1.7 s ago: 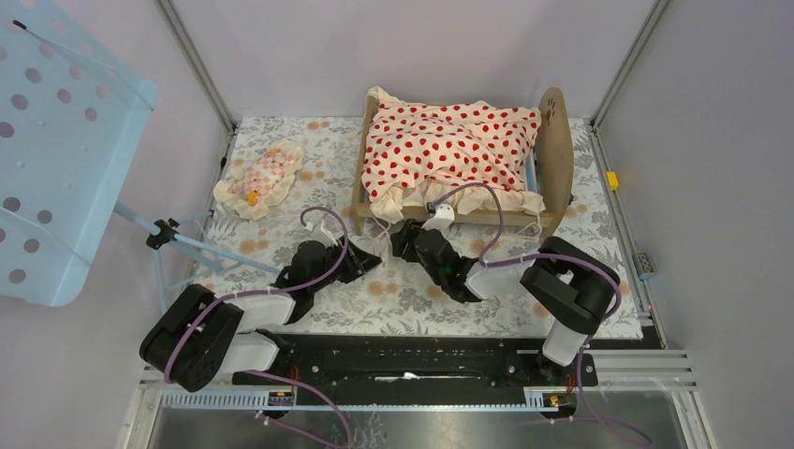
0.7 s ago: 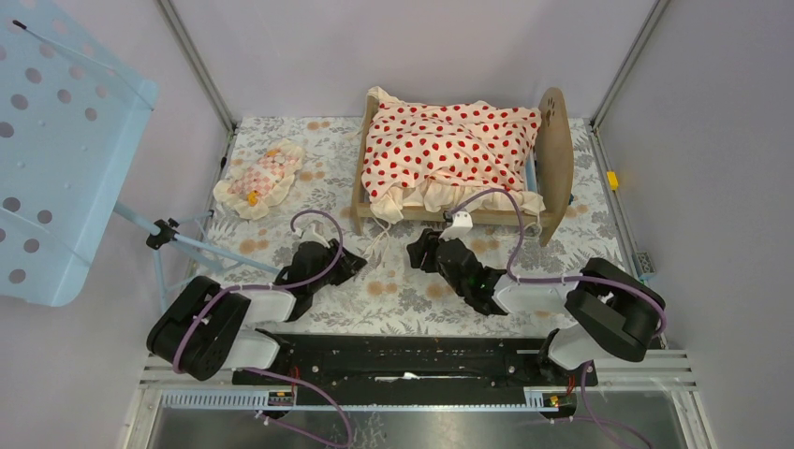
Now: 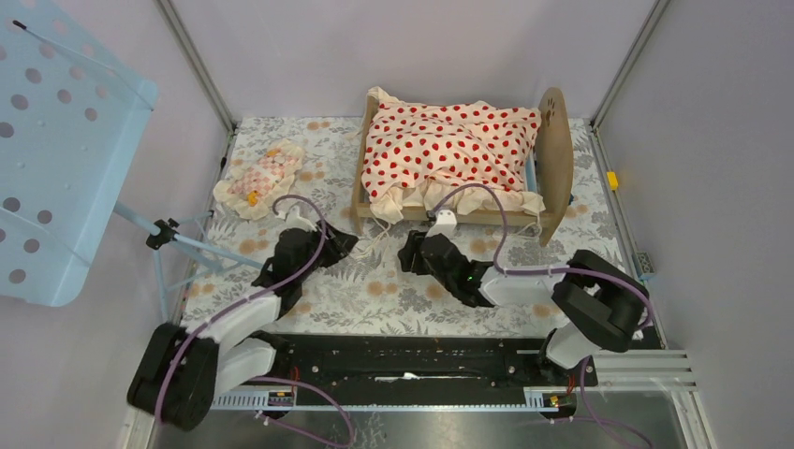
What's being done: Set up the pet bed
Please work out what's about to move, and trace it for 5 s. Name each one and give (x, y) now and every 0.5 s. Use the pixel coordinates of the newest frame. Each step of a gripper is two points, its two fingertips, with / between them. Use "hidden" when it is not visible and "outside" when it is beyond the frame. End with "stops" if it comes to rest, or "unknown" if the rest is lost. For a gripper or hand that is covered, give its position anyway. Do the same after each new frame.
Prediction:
robot's left gripper: (346, 244)/(356, 238) (326, 225)/(346, 219) (316, 234)/(339, 231) (316, 233)/(338, 231) (316, 233)/(339, 231) (313, 228)/(341, 225) (332, 226)/(353, 233) (358, 233)/(374, 250) (368, 249)/(379, 264) (380, 243)/(389, 260) (385, 240)/(393, 257)
robot's right gripper: (399, 252)/(416, 252) (376, 262)/(392, 263) (378, 264)/(393, 263) (381, 266)/(383, 265) (387, 278)/(387, 278) (388, 279)/(388, 279) (393, 256)/(393, 256) (385, 231)/(385, 231) (390, 244)/(390, 244) stops

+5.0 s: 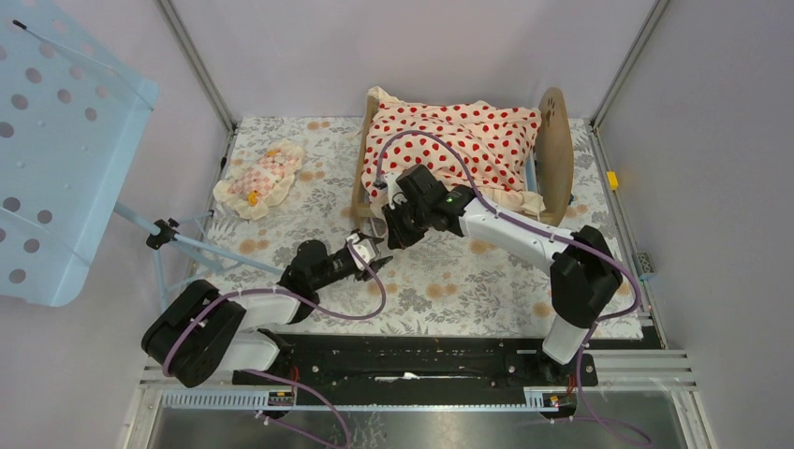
robot's left gripper: (385, 240)/(393, 257) (391, 241)/(394, 249) (394, 243)/(394, 243) (388, 245)/(388, 245) (387, 246)/(387, 246) (385, 247)/(385, 247) (383, 248)/(384, 249) (381, 244)/(382, 244) (377, 235)/(378, 235) stops
robot's right gripper: (390, 246)/(390, 246) (390, 245)/(390, 245) (393, 243)/(403, 237) (396, 228)/(408, 227) (385, 231)/(396, 231) (381, 228)/(390, 229) (380, 224)/(386, 226) (385, 228)/(385, 228) (389, 228)/(389, 228) stops

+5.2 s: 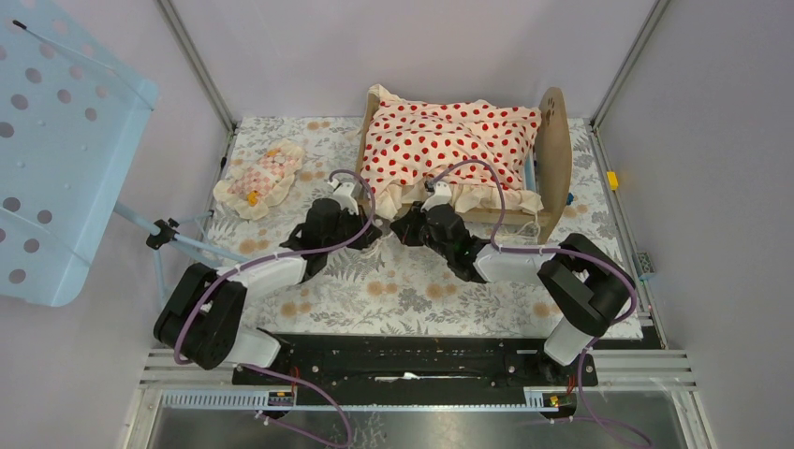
robot's left gripper: (380, 232)/(381, 232) (386, 229)/(386, 229) (392, 232)/(392, 232) (401, 229)/(401, 230) stops
robot's right gripper: (393, 224)/(393, 224) (390, 226)/(390, 226) (388, 226)/(390, 226) (392, 225)/(402, 223) (415, 225)/(423, 226) (402, 213)/(415, 216) (401, 213)/(413, 218) (397, 216)/(409, 221) stops

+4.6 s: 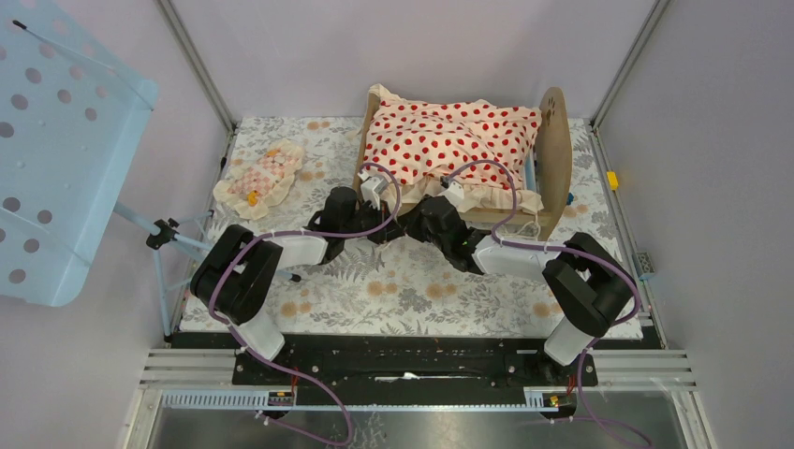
robot's left gripper: (406, 231)/(407, 231) (407, 231)/(407, 231) (407, 229)/(408, 230) (408, 229)/(408, 229) (409, 230)/(409, 230) (409, 230)/(409, 231) (409, 231)/(409, 232) (401, 232)/(407, 235) (390, 239)/(398, 243) (381, 228)/(392, 236) (379, 231)/(392, 239)
robot's right gripper: (400, 219)/(400, 219) (401, 220)/(406, 222) (407, 217)/(416, 222) (407, 211)/(417, 218) (401, 207)/(411, 213) (399, 214)/(407, 219) (403, 219)/(403, 219) (412, 219)/(412, 219) stops

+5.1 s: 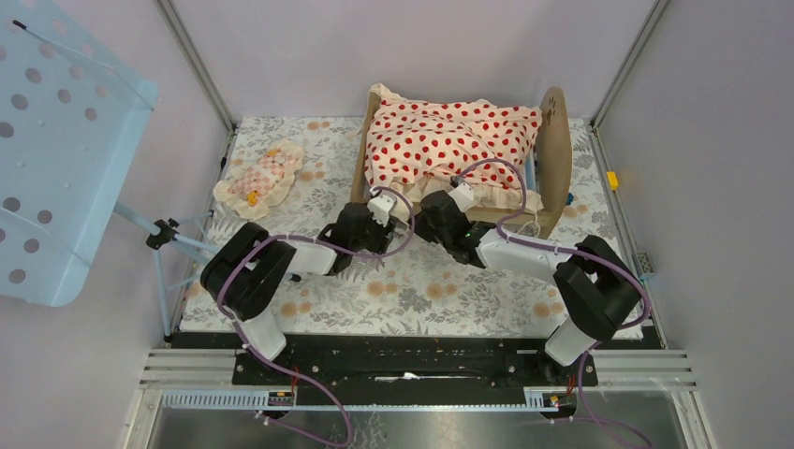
robot's left gripper: (379, 229)/(392, 237) (394, 230)/(395, 231) (384, 241)/(384, 241) (375, 232)/(376, 232) (353, 219)/(353, 219) (337, 215)/(338, 215) (315, 208)/(315, 208) (296, 214)/(296, 214) (296, 218)/(297, 218) (279, 215)/(296, 209) (338, 183)/(363, 187)
robot's right gripper: (411, 220)/(411, 220) (412, 222)/(412, 222) (423, 222)/(423, 222) (423, 223)/(423, 223) (432, 226)/(432, 226) (437, 226)/(437, 226) (439, 225)/(439, 225) (426, 230)/(426, 230) (432, 234)/(432, 234) (441, 247)/(454, 250) (479, 196)/(514, 200)

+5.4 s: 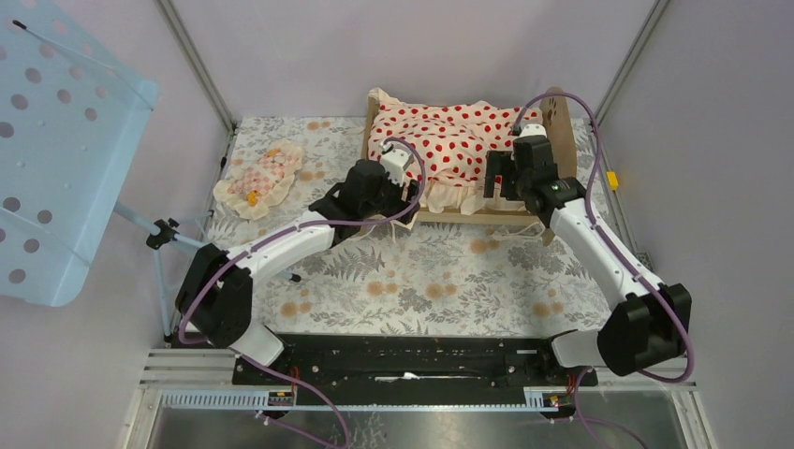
robot's left gripper: (395, 193)/(418, 205) (383, 191)/(409, 202) (374, 194)/(401, 205) (381, 205)/(397, 211) (386, 207)/(387, 207) (378, 198)/(379, 199) (372, 194)/(373, 195) (368, 192)/(369, 193) (368, 198)/(369, 198) (344, 196)/(372, 209) (409, 231)/(436, 248)
robot's right gripper: (489, 186)/(524, 186) (488, 194)/(521, 192) (491, 198)/(522, 196) (500, 203)/(518, 202) (522, 193)/(522, 193) (524, 194)/(524, 194) (521, 193)/(521, 193) (518, 194)/(518, 194) (518, 199)/(523, 199) (523, 192)/(549, 195) (483, 223)/(509, 225)

